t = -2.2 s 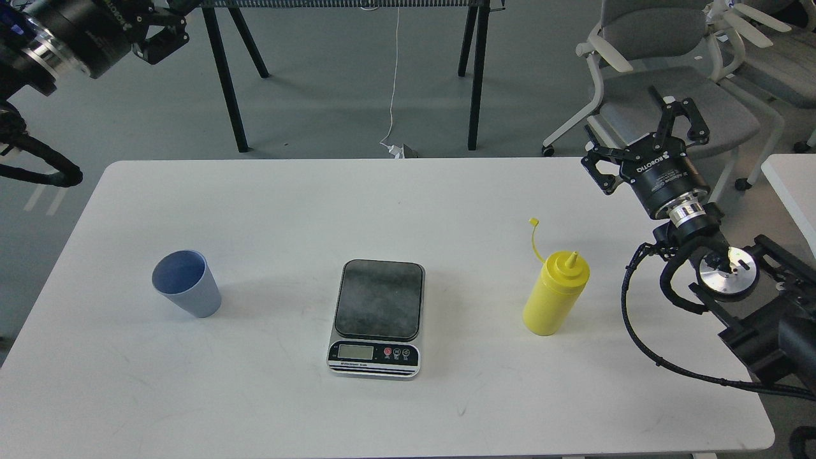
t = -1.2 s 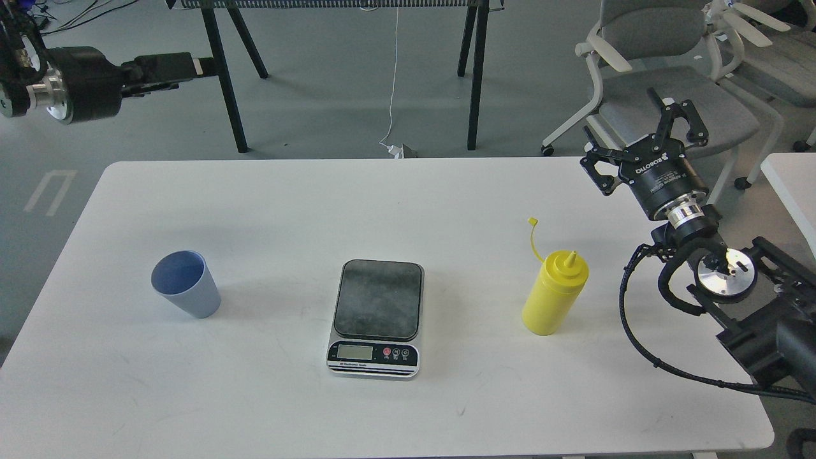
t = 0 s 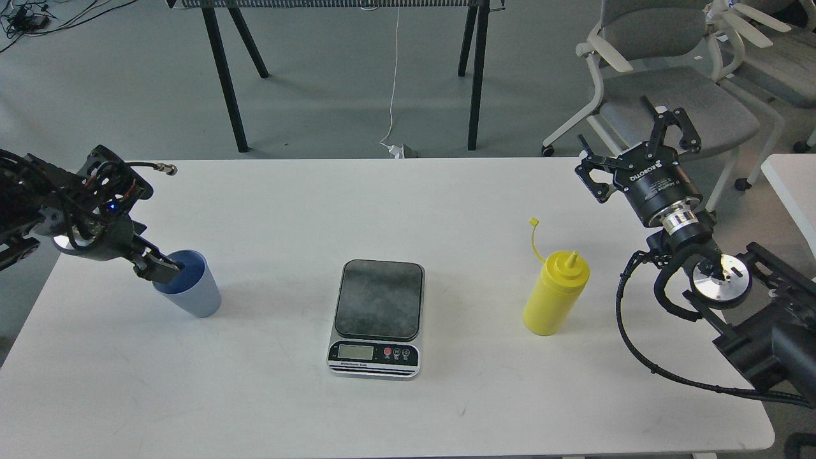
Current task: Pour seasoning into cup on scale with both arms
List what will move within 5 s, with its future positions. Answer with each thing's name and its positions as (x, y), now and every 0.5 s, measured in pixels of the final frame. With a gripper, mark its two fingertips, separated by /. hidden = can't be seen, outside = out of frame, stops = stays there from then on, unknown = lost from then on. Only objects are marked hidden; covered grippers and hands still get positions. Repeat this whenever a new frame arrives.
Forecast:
blue plastic cup: (187, 283) (188, 283) (188, 283) (189, 283) (250, 247) (330, 194) (388, 246) (382, 263) (375, 275) (383, 270) (383, 269)
robot's left gripper: (178, 273)/(145, 236) (197, 281)/(167, 245) (192, 284)/(168, 258) (191, 276)/(184, 268) (187, 264)/(187, 263) (289, 165)/(288, 164) (385, 234)/(384, 233) (372, 261)/(371, 259) (374, 266)/(368, 256) (381, 266)/(358, 234) (355, 152)/(319, 133)
robot's right gripper: (644, 99)/(586, 133) (645, 100)/(587, 134) (645, 100)/(588, 134) (647, 101)/(589, 134) (645, 106)/(588, 139) (646, 107)/(589, 140) (655, 105)/(597, 138) (652, 106)/(594, 139) (653, 107)/(595, 140) (651, 113)/(594, 146) (676, 79)/(614, 117)

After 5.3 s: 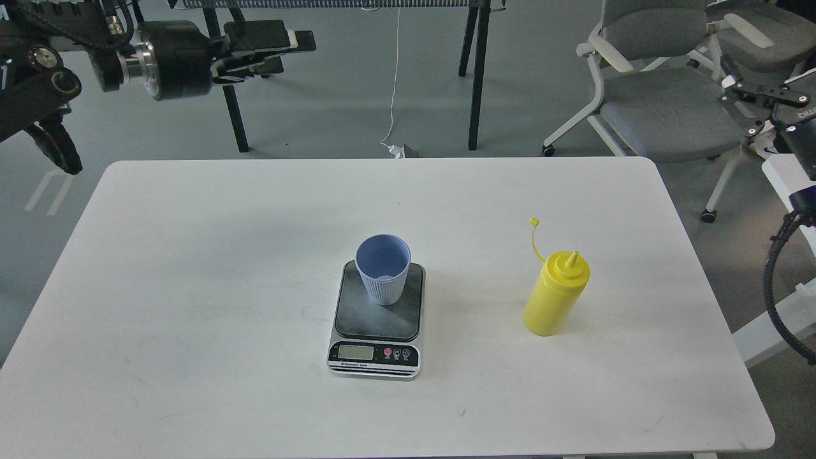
yellow squeeze bottle: (556, 293) (556, 293) (556, 293) (556, 293) (556, 293) (556, 293) (556, 293) (556, 293) (556, 293) (551, 286) (590, 158)
robot's left gripper: (313, 45)/(283, 65) (286, 119)/(261, 142) (285, 132)/(260, 155) (274, 143)/(249, 166) (271, 157)/(246, 180) (268, 164)/(243, 188) (267, 169)/(242, 192) (265, 176)/(240, 199) (262, 179)/(237, 203) stops
robot's right gripper: outside/(740, 50) (773, 211)/(708, 218) (698, 294)/(640, 306) (646, 317)/(592, 331) (603, 312)/(553, 328) (590, 302)/(539, 318) (584, 284)/(534, 300) (578, 275)/(530, 291) (573, 268)/(538, 280) (551, 265)/(549, 266) (591, 155)/(590, 156)

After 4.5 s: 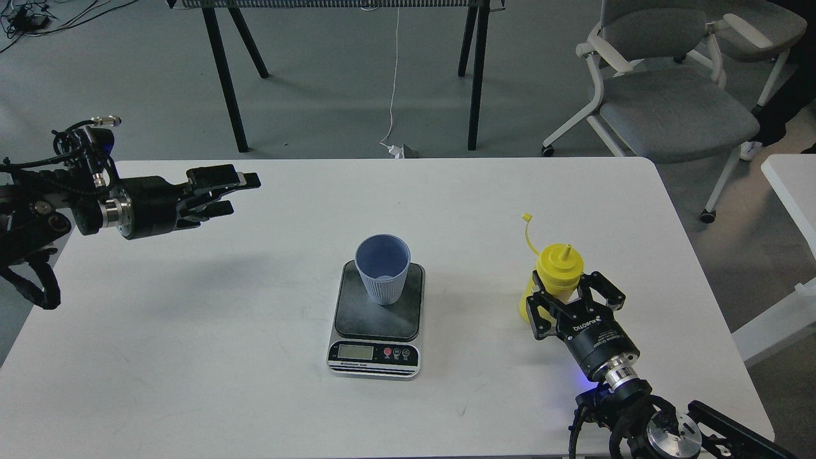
yellow squeeze bottle: (551, 286) (594, 145) (515, 103) (441, 118) (412, 136) (402, 150) (420, 142) (550, 73) (630, 103) (589, 225) (551, 274)
robot's left gripper: (259, 184)/(234, 207) (258, 181)/(234, 205) (249, 181)/(225, 206) (239, 176)/(216, 202) (238, 177)/(215, 203) (239, 177)/(216, 204) (242, 177)/(218, 204) (241, 178)/(217, 204) (242, 180)/(219, 206) (242, 186)/(218, 212) (242, 187)/(219, 213)
robot's right gripper: (550, 265)/(549, 265) (592, 129)/(591, 130) (501, 79)/(501, 80) (418, 131)/(419, 131) (381, 149)/(381, 150) (376, 167)/(376, 167) (380, 156)/(380, 156) outside (634, 80)/(633, 80) (593, 219)/(592, 219) (549, 254)/(546, 255)

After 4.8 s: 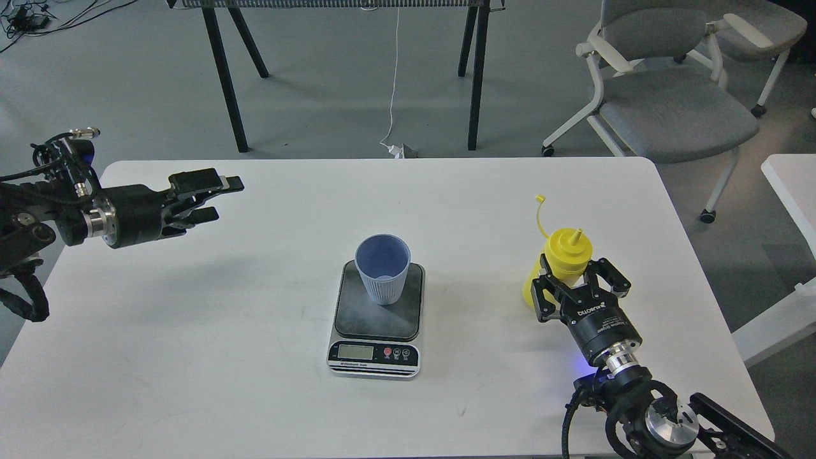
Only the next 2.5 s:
yellow squeeze bottle: (557, 270) (541, 279) stops
robot's left gripper: (242, 187)/(219, 213) (242, 187)/(218, 213) (243, 187)/(220, 213) (242, 186)/(219, 212) (240, 161)/(220, 191) (233, 132)/(224, 171)
robot's right gripper: (560, 247)/(559, 248) (557, 256)/(524, 267) (571, 274)/(521, 291) (606, 321)/(554, 344) (768, 226)/(695, 249) (711, 52)/(639, 92)

